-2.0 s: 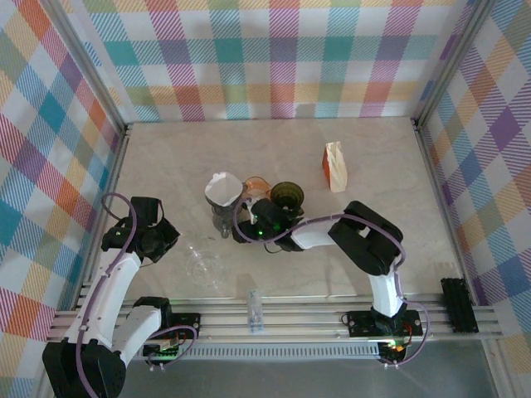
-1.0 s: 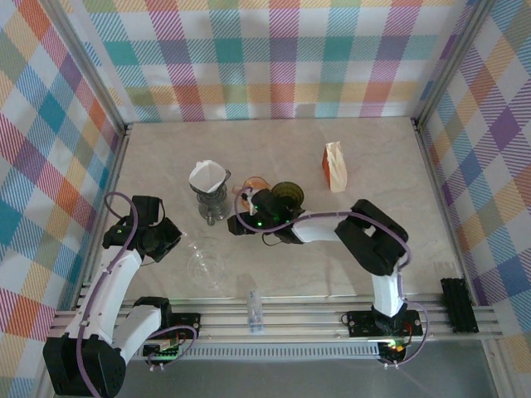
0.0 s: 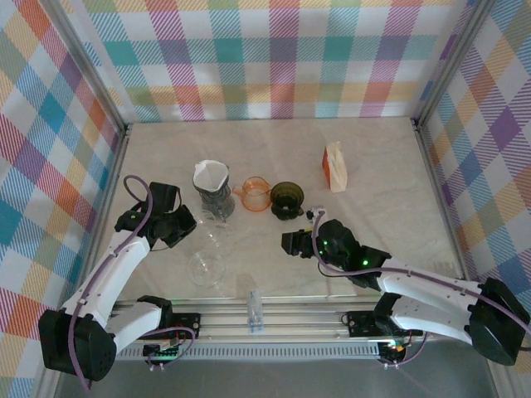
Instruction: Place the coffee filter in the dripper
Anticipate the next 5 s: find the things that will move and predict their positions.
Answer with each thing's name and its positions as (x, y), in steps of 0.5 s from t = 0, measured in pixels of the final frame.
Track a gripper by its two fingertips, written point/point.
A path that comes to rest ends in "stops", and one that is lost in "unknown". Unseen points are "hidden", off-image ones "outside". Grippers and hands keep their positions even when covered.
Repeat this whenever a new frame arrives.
clear glass carafe: (208, 231) (228, 236) (257, 247) (265, 252) (263, 250) (261, 248) (261, 248) (261, 248) (261, 248) (263, 248) (271, 247)
clear glass dripper: (207, 269) (207, 272) (209, 274) (209, 274) (209, 274) (209, 274) (209, 274) (213, 267) (221, 250) (233, 234) (254, 222)
robot's left gripper: (191, 227)/(191, 226) (208, 232)/(209, 232) (241, 237)/(241, 236) (251, 241)/(253, 241) (232, 233)/(250, 229) (192, 262)/(208, 254) (185, 274)/(197, 267) (188, 279)/(193, 276) (194, 270)/(196, 269) (221, 237)/(222, 237) (240, 226)/(240, 225)
robot's right gripper: (282, 235)/(299, 232) (295, 238)/(312, 235) (306, 242)/(324, 240) (308, 246)/(328, 244) stops

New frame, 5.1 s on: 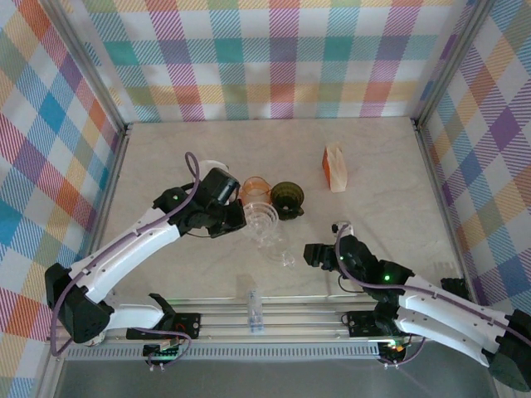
clear glass carafe: (272, 247) (268, 248) (261, 249) stops
clear glass dripper: (259, 220) (255, 217) (255, 221) (260, 229) stops
robot's left gripper: (241, 223)/(241, 222) (235, 220)/(236, 219) (234, 224)/(235, 223) (245, 230)/(245, 230) (245, 231)/(246, 231) (237, 231)/(256, 225) (219, 219)/(246, 210) (213, 229)/(238, 221) stops
robot's right gripper: (307, 246)/(327, 247) (299, 245)/(310, 247) (283, 247)/(296, 248) (303, 243)/(322, 245) (307, 248)/(328, 250) (307, 248)/(329, 251) (308, 218)/(332, 221) (323, 175)/(337, 178) (322, 165)/(333, 165) (324, 165)/(332, 165) (327, 160)/(331, 160)

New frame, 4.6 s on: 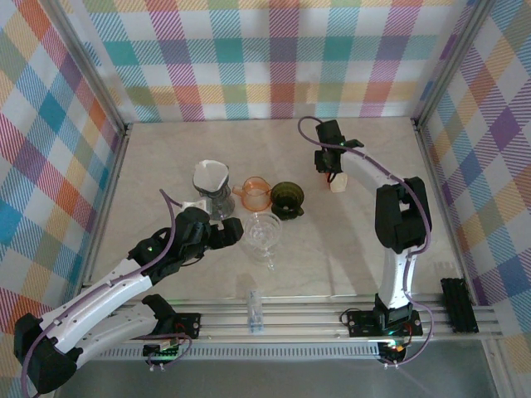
white paper coffee filter: (336, 167) (336, 167) (336, 167) (334, 168) (324, 184) (309, 199) (292, 209) (276, 219) (269, 224) (263, 227) (261, 227)
robot's left gripper: (212, 230)/(238, 224) (211, 230)/(237, 224) (211, 230)/(237, 224) (211, 230)/(237, 224) (205, 232)/(232, 224) (206, 236)/(233, 229) (209, 237)/(237, 231) (213, 237)/(239, 232) (213, 238)/(240, 232) (211, 234)/(238, 228) (221, 221)/(242, 218)
robot's right gripper: (324, 164)/(332, 164) (327, 161)/(331, 161) (329, 161)/(330, 161) (331, 159)/(332, 159) (325, 179)/(325, 179) (299, 213)/(300, 213) (284, 217)/(284, 217) (268, 219)/(268, 219) (259, 225)/(264, 222) (255, 228)/(273, 219) (274, 226)/(296, 218)

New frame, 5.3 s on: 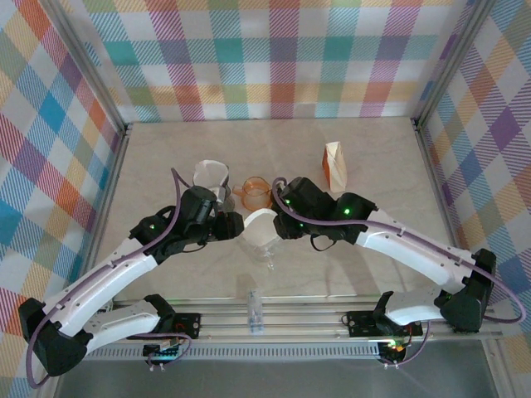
robot's left gripper: (228, 224)/(241, 222) (231, 226)/(241, 224) (232, 226)/(243, 225) (232, 221)/(247, 220) (240, 225)/(248, 225) (241, 229)/(248, 229) (241, 231)/(248, 231) (242, 231)/(249, 231) (242, 231)/(249, 231) (237, 226)/(248, 225) (235, 225)/(243, 224)
robot's right gripper: (279, 224)/(292, 219) (277, 223)/(280, 221) (276, 223)/(279, 221) (276, 223)/(279, 221) (272, 225)/(283, 219) (277, 220)/(279, 219) (269, 223)/(289, 212) (267, 229)/(288, 218) (266, 233)/(287, 222) stops

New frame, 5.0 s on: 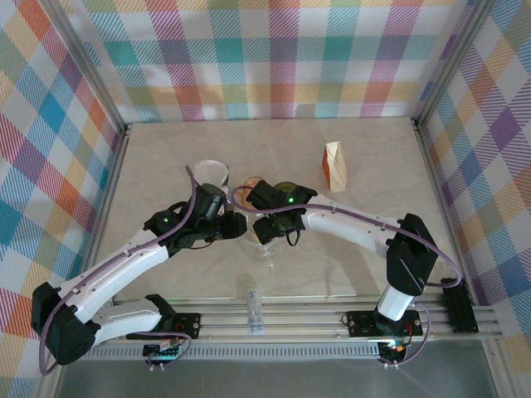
robot's right gripper: (265, 233)/(286, 222) (265, 233)/(286, 222) (265, 233)/(286, 222) (265, 233)/(286, 222) (264, 234)/(286, 223) (264, 233)/(286, 222) (264, 234)/(286, 224) (265, 234)/(287, 224) (270, 220)/(294, 210) (277, 225)/(301, 217) (277, 220)/(302, 212)

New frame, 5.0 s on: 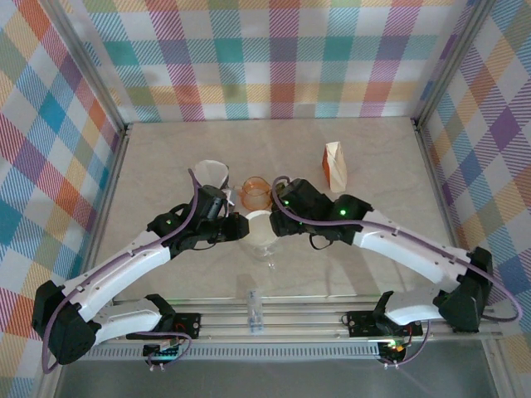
clear glass carafe: (261, 249) (261, 249) (261, 249) (261, 249) (261, 249) (261, 248) (258, 247) (258, 247) (258, 247) (245, 245) (218, 237)
clear glass dripper: (262, 231) (262, 231) (262, 231) (262, 231) (262, 231) (260, 231) (257, 230) (256, 230) (256, 230) (241, 228) (213, 221)
white paper coffee filter: (261, 228) (261, 227) (261, 227) (261, 227) (261, 227) (259, 226) (256, 226) (256, 226) (256, 226) (241, 225) (212, 216)
robot's left gripper: (243, 227)/(247, 227) (238, 228)/(252, 225) (216, 213)/(237, 208) (198, 223)/(223, 217) (192, 224)/(217, 218) (189, 223)/(214, 219) (186, 225)/(211, 220) stops
robot's right gripper: (277, 220)/(302, 212) (284, 219)/(310, 212) (302, 228)/(329, 224) (297, 256)/(316, 254) (283, 258)/(296, 259) (277, 254)/(287, 257) (276, 252)/(285, 255) (287, 247)/(296, 250) (275, 251)/(283, 253) (260, 247)/(267, 249) (236, 234)/(243, 237)

